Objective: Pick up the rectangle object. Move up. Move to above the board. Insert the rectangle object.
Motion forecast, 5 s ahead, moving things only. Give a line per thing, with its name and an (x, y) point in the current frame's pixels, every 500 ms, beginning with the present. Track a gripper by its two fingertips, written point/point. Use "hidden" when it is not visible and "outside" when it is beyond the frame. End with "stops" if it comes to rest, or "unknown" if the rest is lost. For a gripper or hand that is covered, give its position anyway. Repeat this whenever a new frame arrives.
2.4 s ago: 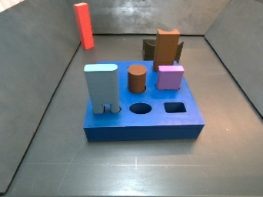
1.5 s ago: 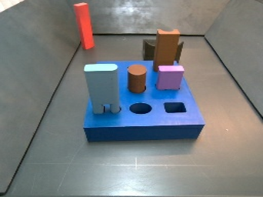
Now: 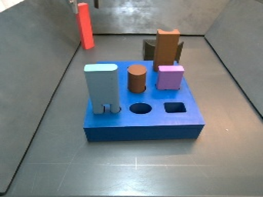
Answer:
red rectangular block: (84, 26) (84, 26) (84, 26) (84, 26) (84, 26) (84, 27) (84, 21) (82, 13) (79, 5) (76, 2) (72, 0)
gripper: (97, 8)/(78, 12) (97, 14)/(79, 19) (91, 17)/(73, 21) (91, 17)/(73, 22) (87, 18)/(79, 20) (88, 19)/(80, 21) (89, 13)/(81, 16) (87, 2)/(78, 4) outside outside outside

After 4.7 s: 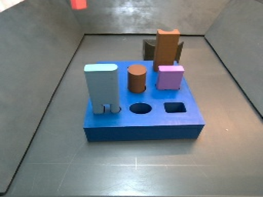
red rectangular block: (74, 0) (72, 0) hidden hidden hidden (124, 3) (138, 16) (153, 36) (170, 51) (183, 54) (187, 66)
gripper: outside outside outside outside outside outside outside (168, 28)/(143, 27) (182, 50)/(158, 49) (202, 45)/(177, 47) (199, 57)/(175, 59)

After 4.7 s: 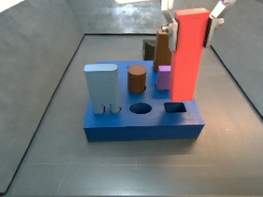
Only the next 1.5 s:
red rectangular block: (187, 54) (187, 74) (188, 72) (188, 71)
gripper: (202, 46)/(177, 49) (202, 67)/(178, 70) (207, 59)/(184, 60) (203, 64)/(181, 66)

